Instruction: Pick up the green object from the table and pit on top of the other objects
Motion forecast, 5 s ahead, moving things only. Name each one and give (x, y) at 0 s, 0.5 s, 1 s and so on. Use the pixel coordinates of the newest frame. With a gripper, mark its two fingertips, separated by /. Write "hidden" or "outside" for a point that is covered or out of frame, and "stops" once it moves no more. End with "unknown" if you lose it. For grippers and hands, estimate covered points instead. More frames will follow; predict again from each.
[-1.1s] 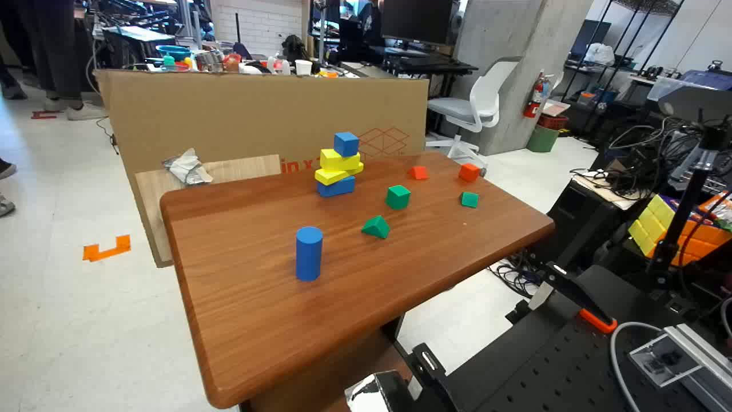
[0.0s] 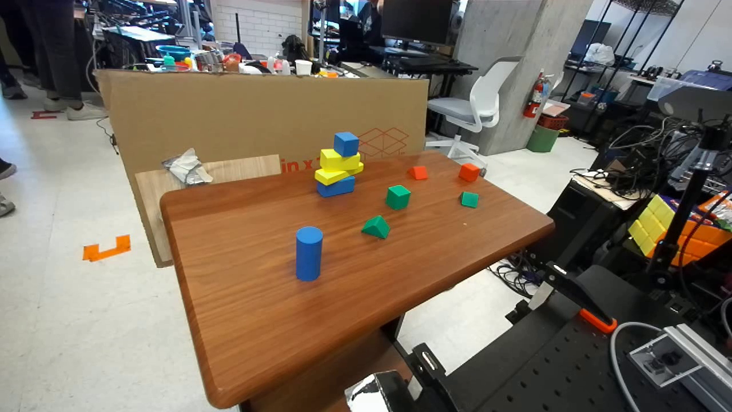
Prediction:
green cube: (398, 197) (398, 197) (398, 197) (398, 197) (398, 197) (398, 197) (398, 197) (394, 198) (387, 186) (373, 145) (357, 104)
black robot gripper: outside (633, 4)/(669, 39) (520, 31)/(556, 50) (459, 92)/(501, 95) (430, 139)/(473, 132) (404, 164)/(446, 155) (388, 193)/(429, 180) (385, 208)/(413, 197) (381, 198)/(398, 191) (366, 157)/(385, 152) (349, 116)/(371, 113)

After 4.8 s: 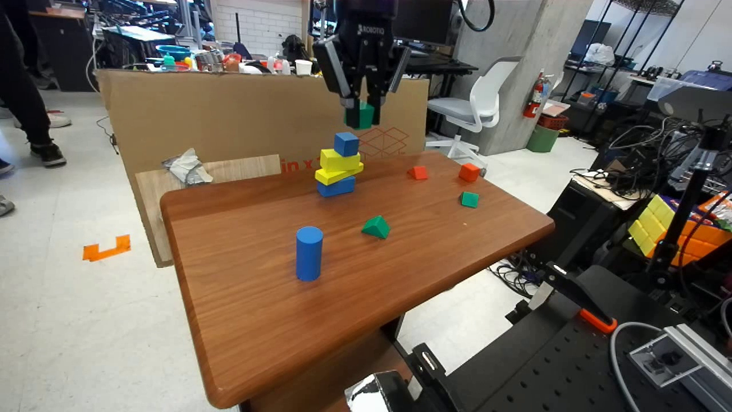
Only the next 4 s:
green cube: (360, 116) (353, 90) (356, 100) (352, 111) (349, 118) (348, 123) stops
black robot gripper: (353, 127)/(374, 124) (345, 101)/(366, 99) (349, 110)/(370, 109) (345, 122)/(365, 120) (342, 128)/(363, 127) (341, 133)/(361, 131) (342, 136)/(362, 135) (340, 137)/(365, 134) (328, 96)/(378, 96)

